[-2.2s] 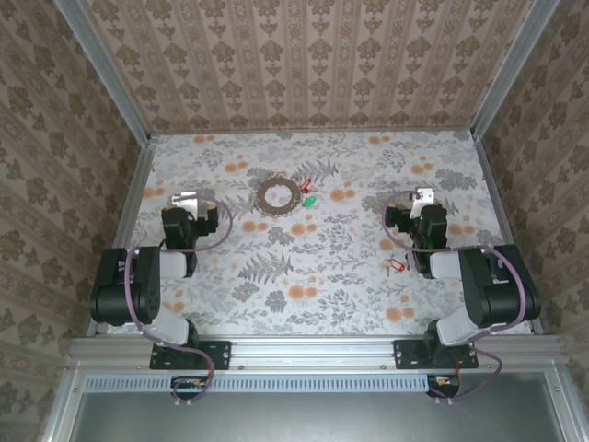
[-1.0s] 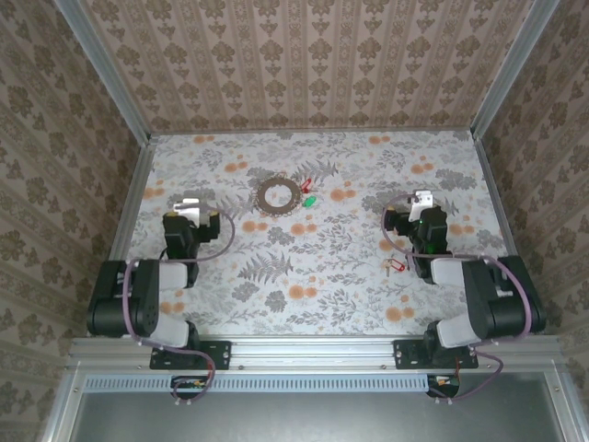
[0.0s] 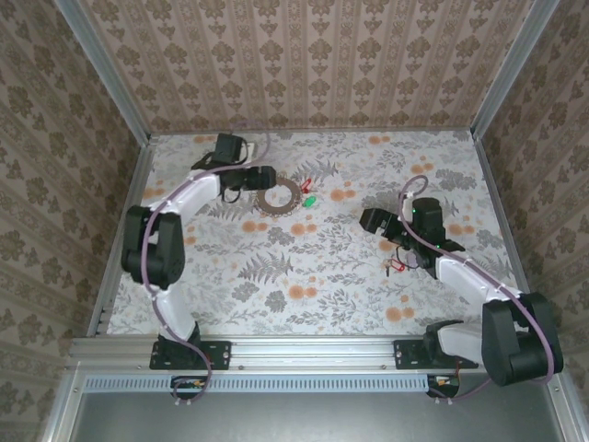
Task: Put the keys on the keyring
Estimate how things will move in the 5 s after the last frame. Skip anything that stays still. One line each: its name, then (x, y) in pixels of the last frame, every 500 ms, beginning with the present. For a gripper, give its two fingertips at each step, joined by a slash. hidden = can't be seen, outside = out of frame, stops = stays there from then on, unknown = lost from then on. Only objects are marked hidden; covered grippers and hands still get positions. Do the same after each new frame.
metal keyring disc with tags: (278, 196) (278, 196) (280, 198) (288, 210) (302, 231) (302, 236) (302, 241) (302, 244) (303, 242) (304, 240) (306, 236)
robot's left gripper: (248, 181)/(271, 180) (263, 192)/(284, 191) (270, 198)/(290, 196) (282, 216)/(302, 215) (301, 247)/(316, 247) (271, 224)/(289, 222) (263, 237)/(279, 233) (277, 241)/(292, 238) (278, 242)/(293, 240) (277, 243)/(292, 240) (273, 242)/(290, 237)
robot's right gripper: (362, 216)/(384, 224) (348, 223)/(370, 230) (337, 228)/(360, 234) (336, 230)/(358, 237) (339, 237)/(355, 243) (328, 247)/(341, 253) (320, 248)/(333, 253) (320, 246)/(332, 252) (314, 240)/(324, 246) (316, 240)/(322, 244) (322, 240)/(324, 241)

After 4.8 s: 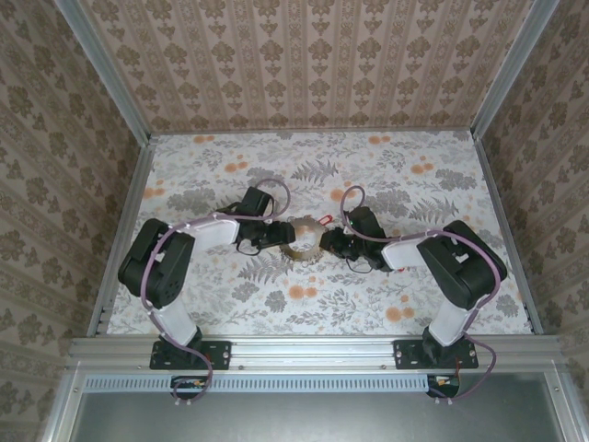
metal keyring disc with tags: (305, 239) (308, 231) (312, 207) (317, 203) (316, 202) (316, 201) (315, 201) (308, 206) (296, 215) stops
robot's left gripper: (276, 242)/(291, 239) (266, 236)/(284, 228) (272, 213)/(283, 202) (277, 203)/(286, 191) (293, 201)/(301, 192) (298, 199)/(301, 194) (298, 196)/(299, 194) (282, 189)/(282, 188) (279, 199)/(280, 199) (279, 203)/(279, 203) (280, 197)/(281, 198)
robot's right gripper: (320, 243)/(322, 244) (327, 235)/(328, 236) (333, 215)/(334, 216) (337, 212)/(338, 213) (337, 211)/(337, 212) (336, 210)/(337, 211) (337, 210)/(339, 211) (343, 209)/(353, 214) (353, 216)/(369, 210) (338, 241)/(345, 231) (327, 244)/(331, 237)

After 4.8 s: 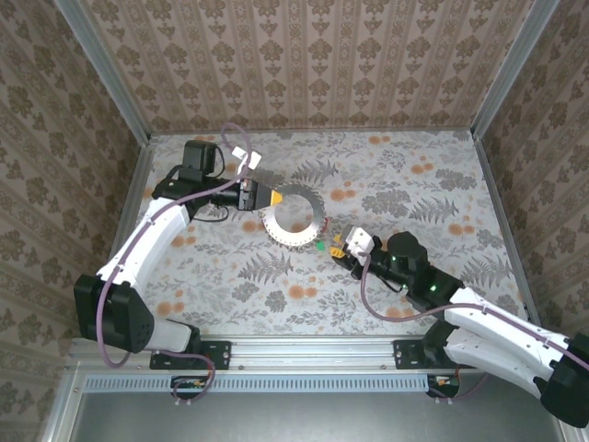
robot's right gripper: (330, 247)/(334, 239) (324, 237)/(328, 231) (323, 237)/(326, 231) (322, 237)/(325, 233) (320, 236)/(323, 231) (324, 239)/(327, 234) (322, 238)/(325, 233) (320, 236)/(324, 230) (322, 231)/(326, 226) stops

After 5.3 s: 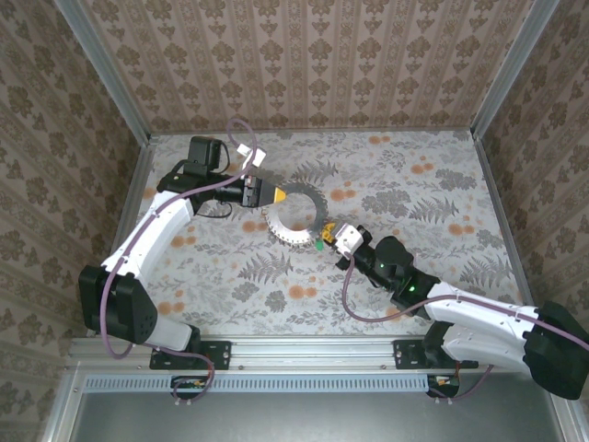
metal keyring disc with tags: (297, 214) (297, 215) (306, 224) (316, 234) (320, 244) (310, 256) (314, 263) stops
robot's left gripper: (283, 197)/(284, 197) (281, 200)/(283, 200) (281, 217)/(286, 214) (276, 226)/(285, 223) (268, 215)/(278, 216) (293, 233)/(302, 247) (291, 235)/(298, 252) (301, 237)/(305, 254) (307, 238)/(310, 247) (286, 223)/(291, 232) (298, 238)/(300, 249)
robot's right gripper: (323, 229)/(324, 228) (326, 229)/(327, 229) (325, 231)/(325, 230) (325, 242)/(325, 241) (318, 240)/(318, 240) (313, 249)/(313, 248) (315, 254)/(315, 253) (315, 257)/(315, 256) stops

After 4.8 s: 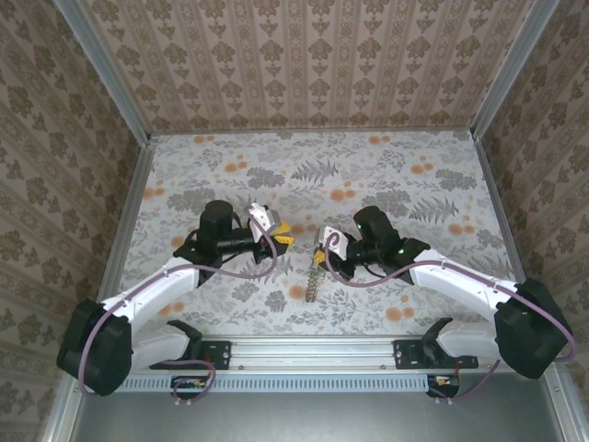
robot's left gripper: (290, 229)/(294, 240) (304, 241)/(304, 252) (309, 246)/(308, 256) (309, 250)/(309, 257) (310, 255)/(310, 255) (310, 253)/(310, 253) (311, 251)/(311, 251) (311, 251)/(311, 255) (312, 252)/(312, 253) stops
robot's right gripper: (315, 261)/(315, 260) (313, 259)/(313, 258) (313, 258)/(313, 258) (312, 257)/(312, 256) (313, 257)/(313, 256) (313, 256)/(314, 253) (315, 252)/(315, 251) (314, 253)/(314, 252) (315, 253)/(315, 252) (318, 252)/(321, 244) (362, 230)/(376, 226)

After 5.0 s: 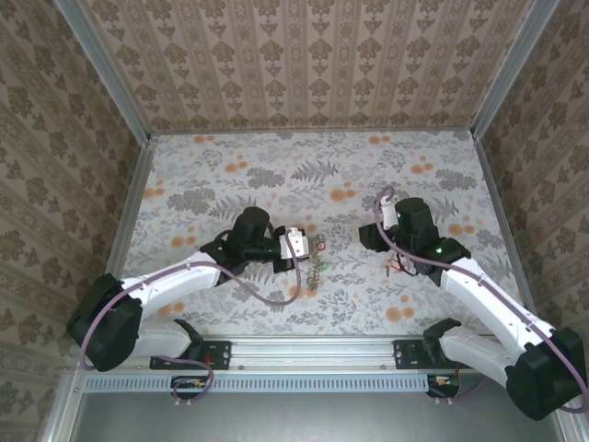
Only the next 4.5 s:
robot's right gripper: (361, 230)/(375, 226) (385, 253)/(401, 255) (388, 260)/(398, 262) (389, 255)/(396, 256) stops

